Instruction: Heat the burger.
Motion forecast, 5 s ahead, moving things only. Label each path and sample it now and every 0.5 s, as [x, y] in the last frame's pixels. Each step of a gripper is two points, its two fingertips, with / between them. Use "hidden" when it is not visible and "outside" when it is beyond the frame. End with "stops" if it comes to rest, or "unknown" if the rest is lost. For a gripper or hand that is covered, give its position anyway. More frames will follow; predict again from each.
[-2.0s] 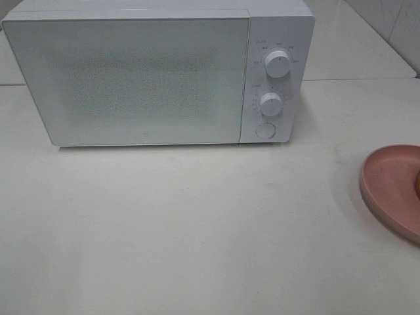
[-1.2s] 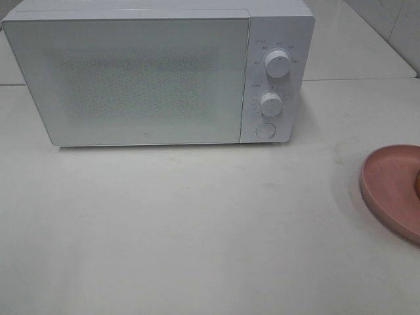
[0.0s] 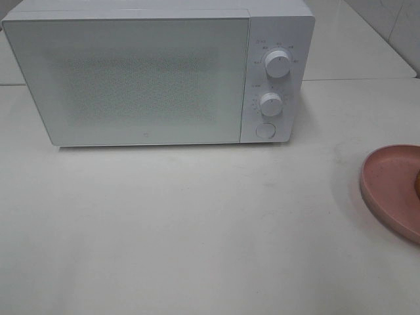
black robot gripper: outside [408, 100]/[409, 93] [379, 100]/[381, 92] [340, 108]/[342, 100] [317, 116]/[320, 109] [298, 129]/[302, 123] [285, 149]/[290, 144] [284, 155]/[288, 151] [294, 159]/[296, 153] [304, 163]/[305, 156] [285, 163]/[284, 157]

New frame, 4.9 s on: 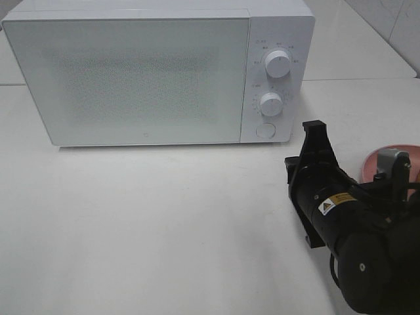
white microwave door: [131, 80] [131, 80] [131, 80] [131, 80] [131, 80] [131, 80] [131, 80] [131, 80] [118, 98] [88, 134] [74, 150]
black robot gripper: [288, 166]/[287, 159] [270, 152]/[270, 146] [267, 142]/[267, 136] [263, 141]/[263, 135] [264, 136]/[264, 131] [267, 132]/[267, 126] [264, 131]/[264, 126] [262, 131]/[262, 125] stops

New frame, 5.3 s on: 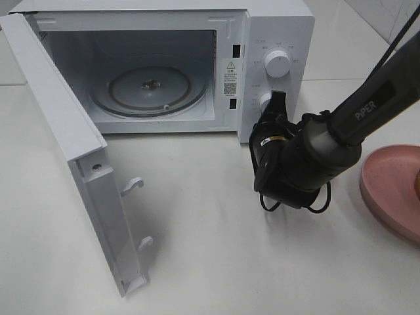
black robot gripper: [259, 132]/[259, 127] [253, 140]/[254, 135] [260, 154]/[261, 148] [266, 167]/[268, 161] [298, 188]/[303, 184] [329, 209]/[339, 206] [355, 195]/[373, 185] [361, 190]/[382, 178] [351, 199]/[374, 186] [354, 204]/[372, 192] [367, 202]/[376, 193]

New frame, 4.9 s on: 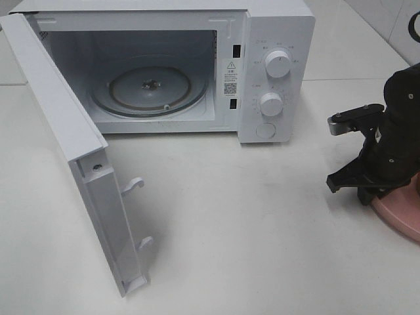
pink plate: [398, 192] [403, 183] [402, 180] [402, 177] [397, 175] [384, 175] [345, 172] [294, 162] [274, 152] [261, 144] [255, 148]
burger: [419, 183] hidden hidden hidden hidden hidden [359, 132] [296, 118] [267, 109] [247, 102] [237, 110]
black robot gripper: [364, 203]/[374, 194] [378, 199]/[385, 190] [380, 203]/[386, 193] [382, 206]/[388, 196] [378, 211]/[384, 201] [367, 221]/[371, 210] [342, 227]/[345, 214] [310, 216]/[312, 202] [299, 204]/[301, 192] [293, 193]/[296, 182] [292, 193]/[295, 182]

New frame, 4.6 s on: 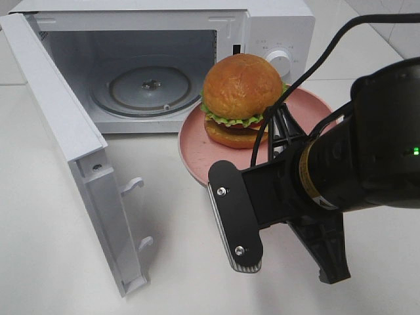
pink plate: [259, 142] [254, 149] [249, 157] [240, 153] [221, 141] [192, 131] [167, 119] [152, 105] [153, 95] [158, 90] [159, 88]
burger: [243, 101] [236, 112] [228, 122] [220, 119] [203, 107] [178, 98] [157, 89] [144, 78] [145, 66] [149, 63] [152, 61]
black robot gripper: [292, 191]/[295, 180] [292, 193]/[295, 182] [291, 195]/[295, 184] [285, 189]/[289, 178] [263, 174]/[266, 163] [229, 158]/[233, 148] [200, 143]/[203, 134] [182, 129]/[186, 120] [176, 122]/[178, 114] [174, 119]/[175, 111] [172, 117]/[174, 108]

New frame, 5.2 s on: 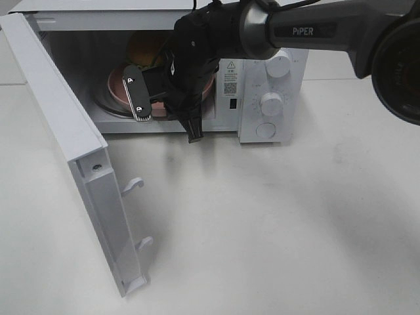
black robot gripper: [172, 116]/[174, 108] [173, 120]/[175, 102] [182, 125]/[185, 104] [195, 131]/[199, 107] [221, 141]/[226, 118] [252, 157]/[260, 135] [294, 180]/[305, 157] [379, 211]/[398, 188] outside outside outside

